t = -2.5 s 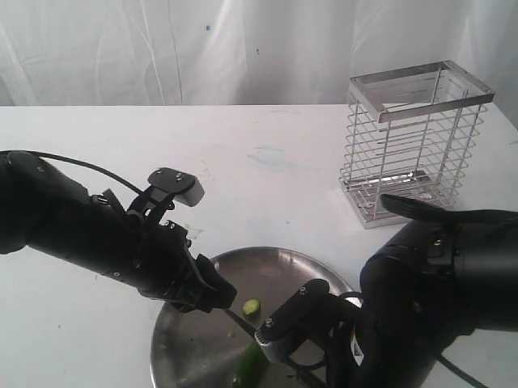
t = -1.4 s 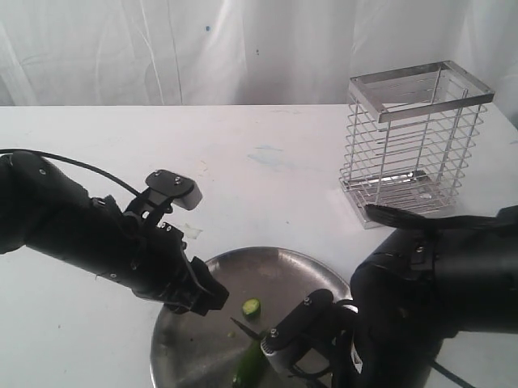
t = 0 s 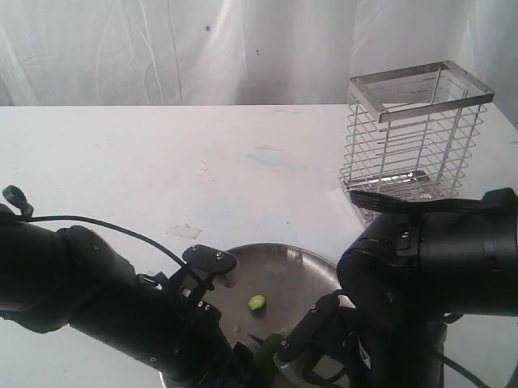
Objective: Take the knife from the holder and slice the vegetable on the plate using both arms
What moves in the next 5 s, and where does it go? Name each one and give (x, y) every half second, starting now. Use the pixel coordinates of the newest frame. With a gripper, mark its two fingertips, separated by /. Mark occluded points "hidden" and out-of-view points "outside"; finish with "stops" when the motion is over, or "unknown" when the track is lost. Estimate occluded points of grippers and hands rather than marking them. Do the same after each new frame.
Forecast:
black knife: (316, 373) (323, 377) (328, 377) (326, 373) (323, 369) (321, 368) (321, 369) (321, 353) (318, 308) (304, 292) (294, 306)
green cucumber: (264, 359) (270, 360) (271, 357) (269, 353) (266, 350) (261, 354) (253, 362) (246, 368) stops
small cucumber slice: (257, 303) (261, 302) (262, 298) (261, 294) (261, 291) stops
thick cucumber slice: hidden hidden hidden hidden hidden hidden hidden hidden (308, 352) (305, 349) (299, 343)
round steel plate: (269, 334) (272, 333) (274, 329) (276, 325) stops
robot's left gripper: (217, 365)/(259, 382) (237, 371)/(255, 376) (235, 365)/(254, 368) (233, 365)/(251, 365) (230, 356)/(244, 354) (232, 358)/(245, 356) (216, 336)/(226, 336) (215, 305)/(225, 305) (208, 282)/(237, 282) (217, 296)/(249, 297) (222, 302)/(253, 303)
robot's right gripper: outside outside outside outside outside outside outside outside (378, 369)/(387, 355) (312, 360)/(324, 354) (290, 325)/(309, 316)

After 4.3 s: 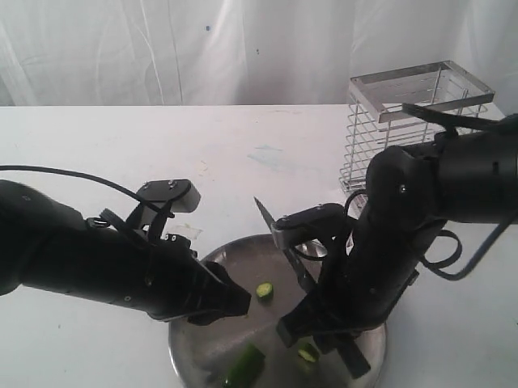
black knife: (308, 285) (294, 306) (296, 308) stops
thick cucumber slice: (308, 352) (299, 344) stops
robot's left gripper: (215, 292)/(246, 293) (219, 299)/(251, 300) (222, 308)/(253, 312) (222, 308)/(253, 313) (222, 308)/(253, 313) (222, 308)/(253, 313) (222, 308)/(253, 313) (222, 308)/(253, 313) (222, 308)/(253, 313) (178, 328)/(203, 360) (72, 335)/outside
robot's right gripper: (319, 354)/(331, 347) (296, 344)/(314, 335) (299, 270)/(315, 264) (413, 251)/(413, 251) outside (490, 306)/(490, 306) (468, 332)/(469, 332) (468, 333)/(469, 333) (468, 333)/(469, 333) (480, 324)/(480, 324) outside

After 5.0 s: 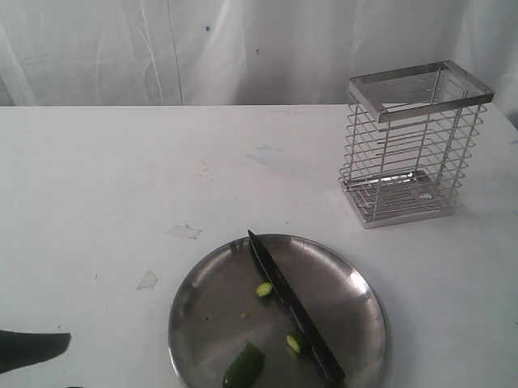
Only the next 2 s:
robot's left gripper: (72, 335)/outside outside/(14, 323) outside stops

